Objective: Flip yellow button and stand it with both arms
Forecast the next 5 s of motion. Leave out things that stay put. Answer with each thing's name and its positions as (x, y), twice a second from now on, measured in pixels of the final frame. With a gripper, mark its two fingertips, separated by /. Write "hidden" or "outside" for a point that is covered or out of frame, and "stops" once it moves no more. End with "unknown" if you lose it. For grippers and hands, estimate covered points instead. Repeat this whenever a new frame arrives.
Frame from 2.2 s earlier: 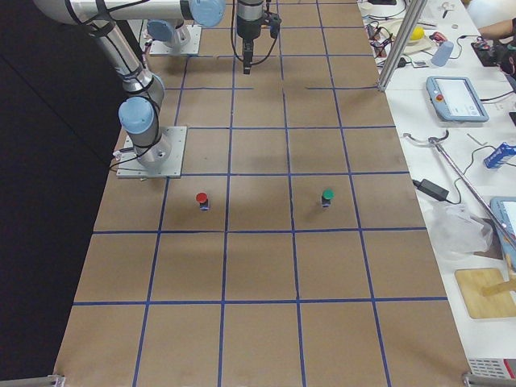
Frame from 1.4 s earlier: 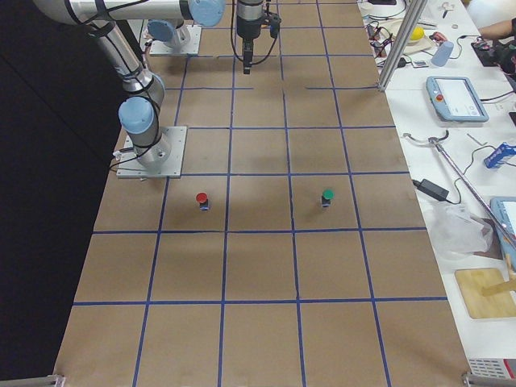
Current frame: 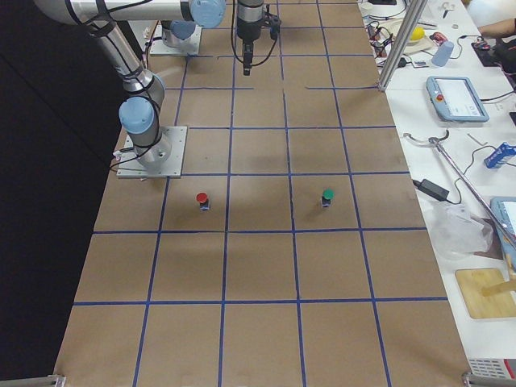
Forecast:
robot's left gripper: outside (267, 8)/(266, 16) (265, 11)/(265, 19) (264, 14)/(264, 19) (263, 14)/(263, 17) (263, 14)/(263, 16) (266, 28)/(266, 27) (269, 32)/(269, 27) (267, 26)/(268, 20) stops
robot's right gripper: (247, 58)/(246, 74) (250, 59)/(249, 75) (250, 59)/(250, 75) (252, 60)/(251, 76) (252, 63)/(250, 79) (254, 61)/(250, 78) (265, 40)/(250, 57) (272, 32)/(252, 46) (269, 33)/(248, 44) (276, 29)/(254, 38) (277, 26)/(254, 34)

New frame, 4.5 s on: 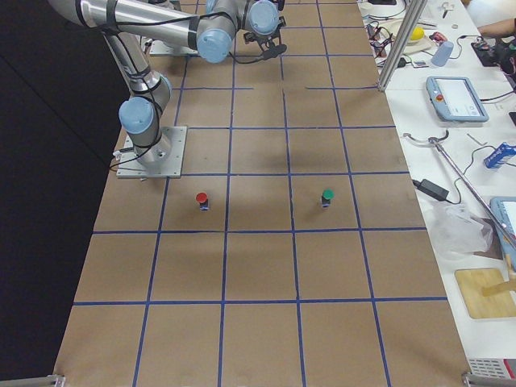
robot's left gripper: (263, 26)/(264, 18) (264, 25)/(265, 17) (264, 24)/(266, 16) (264, 23)/(265, 15) (261, 24)/(263, 17) (260, 24)/(262, 16) (260, 24)/(261, 16) (259, 23)/(261, 16) (259, 28)/(262, 8) (263, 25)/(268, 5) (269, 31)/(274, 17)
robot's right gripper: (277, 28)/(255, 38) (277, 26)/(254, 34) (277, 23)/(254, 30) (276, 23)/(254, 29) (275, 23)/(253, 28) (274, 23)/(252, 29) (272, 23)/(253, 28) (268, 24)/(258, 27) (269, 24)/(259, 27) (270, 40)/(260, 45) (267, 81)/(262, 89)

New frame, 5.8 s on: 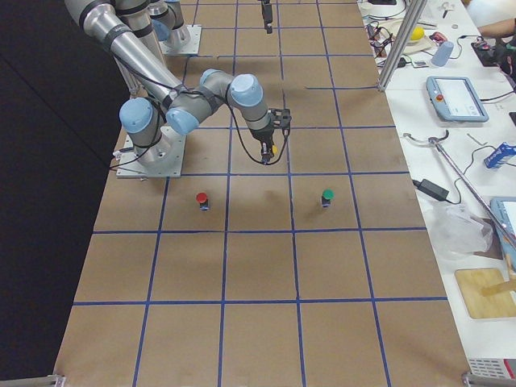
yellow push button: (271, 152) (272, 170) (274, 188) (273, 193) (272, 194) (270, 196) stops
robot's left gripper: (269, 31)/(271, 34) (267, 1)/(268, 11) outside outside stops
robot's right gripper: (272, 146)/(272, 155) (275, 185)/(275, 195) (276, 187)/(277, 197) (274, 187)/(276, 197) (273, 188)/(274, 198) (272, 188)/(273, 200) (270, 185)/(273, 204) (270, 178)/(272, 199) (269, 132)/(268, 154) (267, 74)/(264, 94) (258, 56)/(256, 72)

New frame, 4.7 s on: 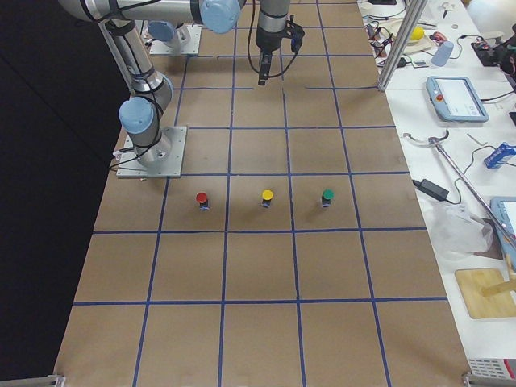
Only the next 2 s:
robot's right gripper: (263, 66)/(261, 84) (256, 54)/(254, 70) (253, 56)/(250, 72) stops

